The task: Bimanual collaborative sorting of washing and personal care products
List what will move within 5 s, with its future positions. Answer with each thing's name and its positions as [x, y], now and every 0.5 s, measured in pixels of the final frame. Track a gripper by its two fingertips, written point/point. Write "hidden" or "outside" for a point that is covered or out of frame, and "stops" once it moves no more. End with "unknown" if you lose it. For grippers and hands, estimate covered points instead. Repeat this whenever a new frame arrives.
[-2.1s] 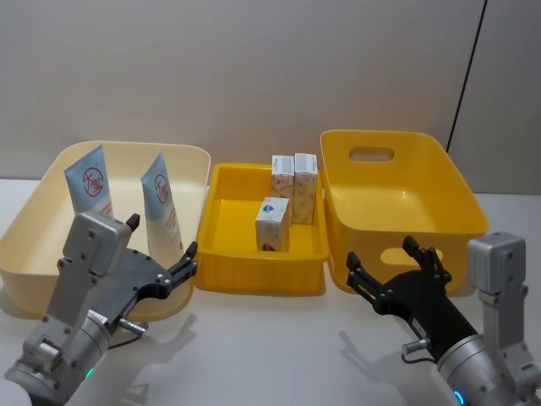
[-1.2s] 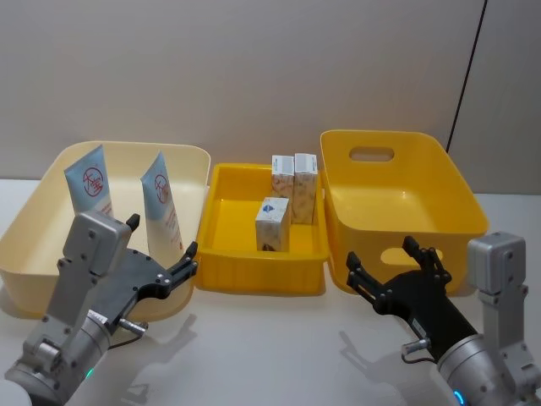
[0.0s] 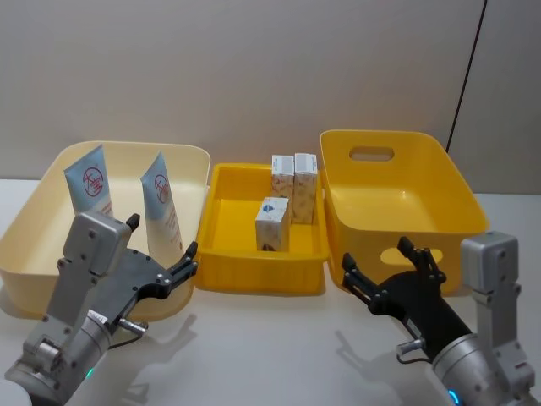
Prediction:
robot's right gripper: [348, 259]/[402, 242] [300, 273]/[351, 252] [257, 267]/[307, 247] [256, 248]/[307, 229] [250, 238]/[299, 220] [241, 231]/[290, 216] [239, 229]/[288, 215] [244, 224]/[293, 210] [250, 221]/[291, 209] [260, 218]/[282, 211] [260, 218]/[283, 211]

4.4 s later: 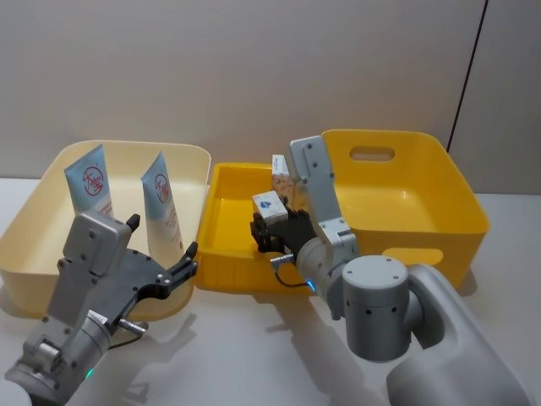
small carton with blue logo: [271, 225] [271, 220] [270, 216] [300, 166] [337, 105] [382, 92] [389, 142] [381, 186] [376, 206] [372, 213] [370, 213]
robot's right gripper: [259, 218]/[283, 211] [260, 218]/[282, 211] [259, 212]/[282, 206] [261, 167]/[284, 161] [309, 83]/[334, 79] [375, 73]/[401, 70] [382, 125]/[407, 122] [369, 174]/[392, 171] [365, 188]/[387, 185] [354, 194]/[396, 188] [353, 185]/[402, 177]

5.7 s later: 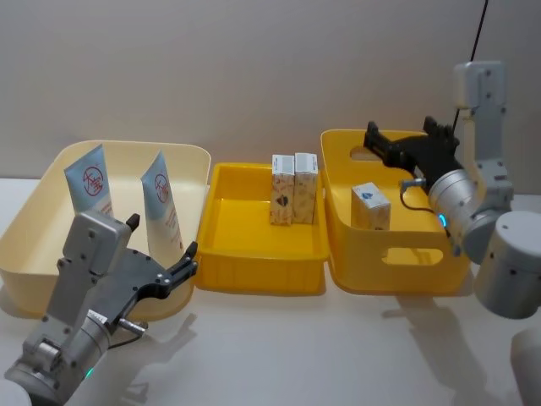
blue and white tube: [163, 214] [163, 214] [163, 214] [163, 214] [163, 214] [161, 214] [158, 214] [157, 214] [157, 212] [156, 208] [148, 172]
robot's left gripper: [137, 212]/[192, 240] [125, 194]/[180, 219] [120, 177]/[174, 200] [128, 171]/[180, 192] [134, 166]/[183, 186] [145, 168]/[175, 180] [154, 173]/[164, 177] [155, 173]/[164, 177] [154, 173]/[164, 177] [154, 172]/[164, 176] [145, 139]/[154, 143]
robot's right gripper: [374, 126]/[428, 120] [388, 97]/[447, 92] [394, 87]/[454, 83] [396, 84]/[456, 80] stops

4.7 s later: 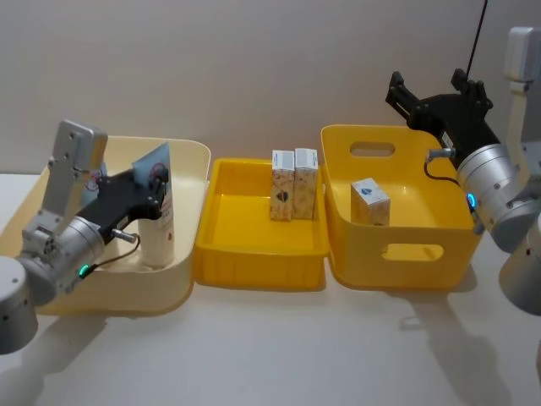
blue and white tube: [155, 206] [143, 150] [144, 93] [171, 41] [200, 36] [210, 46] [215, 52] [222, 52] [230, 54] [238, 63] [238, 69]
robot's left gripper: [153, 166]/[162, 170] [136, 116]/[145, 120] [129, 48]/[138, 52] outside outside outside [214, 2]/[222, 8] outside/[230, 5] [231, 2]/[239, 10] [239, 12]/[247, 20] [243, 17]/[250, 25]
robot's right gripper: [397, 83]/[457, 79] [397, 83]/[457, 79] [389, 67]/[447, 59] [363, 47]/[417, 34] [341, 50]/[391, 32] [321, 72]/[370, 41] [286, 105]/[328, 61] [266, 115]/[310, 77] [249, 113]/[297, 82] [230, 118]/[278, 85] [209, 123]/[255, 87]

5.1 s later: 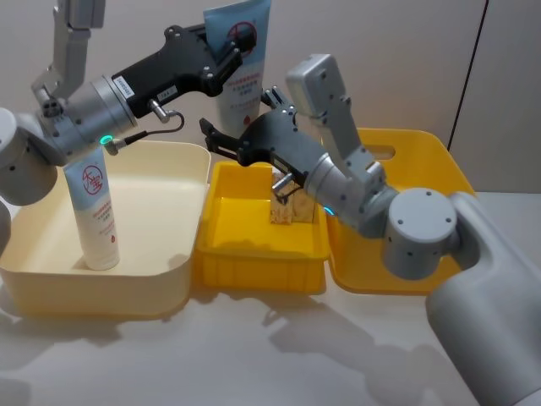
blue and white tube: [238, 69] [237, 72] [236, 73] [235, 74] [234, 74] [234, 74] [234, 74] [268, 70] [325, 62] [366, 69] [386, 101]
robot's left gripper: [243, 17]/[251, 25] [243, 19]/[250, 27] [241, 20]/[249, 28] [240, 20]/[247, 28] [239, 20]/[247, 28] [239, 20]/[246, 28] [237, 16]/[251, 30] [230, 7]/[262, 38] [225, 4]/[265, 43] stops
robot's right gripper: [204, 123]/[250, 87] [191, 118]/[238, 84] [195, 111]/[239, 84] [201, 107]/[234, 87] [204, 105]/[232, 88] [205, 104]/[231, 89] [205, 105]/[231, 89] [209, 102]/[236, 87] [274, 88]/[300, 72] [355, 76]/[382, 61] [390, 90]/[418, 78]

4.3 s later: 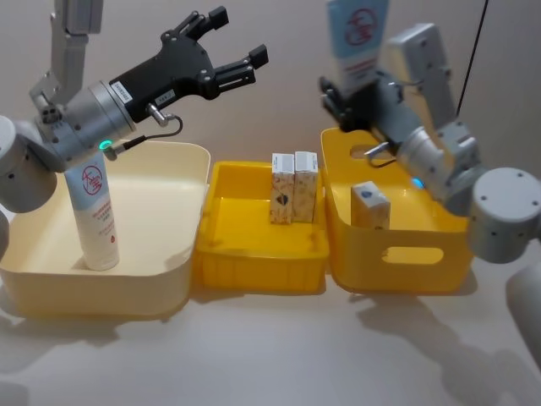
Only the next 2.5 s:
blue and white tube: [358, 57] [378, 89] [398, 120] [418, 152] [434, 225] [435, 238]
robot's right gripper: [326, 80]/[353, 65] [381, 80]/[409, 68] [396, 101]/[427, 90] [391, 112]/[443, 93] stops

